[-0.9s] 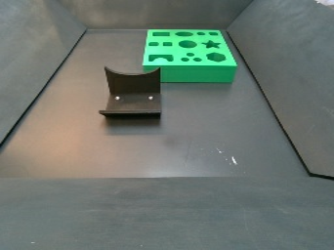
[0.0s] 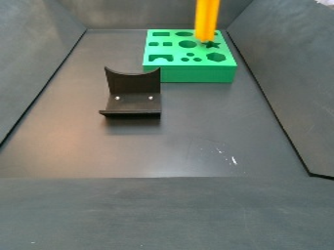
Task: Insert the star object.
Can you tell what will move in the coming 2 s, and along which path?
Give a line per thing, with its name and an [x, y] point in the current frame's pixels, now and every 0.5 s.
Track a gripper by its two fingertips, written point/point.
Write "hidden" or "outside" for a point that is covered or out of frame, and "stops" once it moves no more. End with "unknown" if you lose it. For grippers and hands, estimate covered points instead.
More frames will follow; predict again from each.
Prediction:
yellow star peg: [207, 17] [213, 20] [216, 21] [212, 23] [212, 24]
robot gripper: outside outside [205, 4]/[229, 4] [201, 9]/[225, 10] [201, 16]/[224, 17]

